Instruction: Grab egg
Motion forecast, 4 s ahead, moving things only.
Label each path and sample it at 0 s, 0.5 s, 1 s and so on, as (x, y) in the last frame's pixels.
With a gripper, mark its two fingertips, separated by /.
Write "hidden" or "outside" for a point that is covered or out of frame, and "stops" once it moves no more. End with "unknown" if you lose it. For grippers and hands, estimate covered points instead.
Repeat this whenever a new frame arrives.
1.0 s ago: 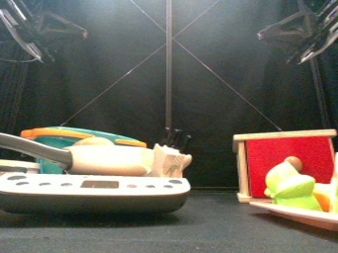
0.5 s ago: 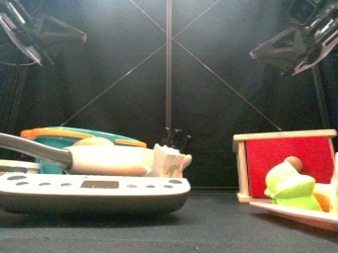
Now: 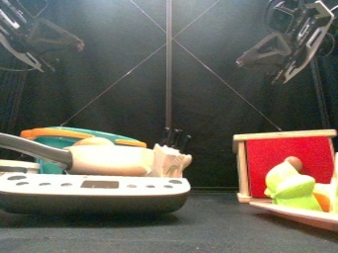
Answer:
pale toy egg: (94, 149) (94, 149) (94, 149) (94, 149) (95, 149) (101, 151) (105, 152) (107, 153) (108, 154)
robot's left gripper: (73, 38)/(72, 37) (84, 51)/(65, 31) (99, 87)/(73, 65) (99, 116)/(70, 99) (99, 134)/(68, 122) (104, 139)/(77, 129) (110, 147)/(86, 141) (109, 150)/(86, 145) (111, 145)/(91, 140)
robot's right gripper: (247, 58)/(247, 58) (236, 64)/(236, 64) (233, 67)/(233, 68) (233, 74)/(233, 75) (233, 77)/(233, 77) (233, 84)/(233, 85) (233, 87)/(233, 87) stops

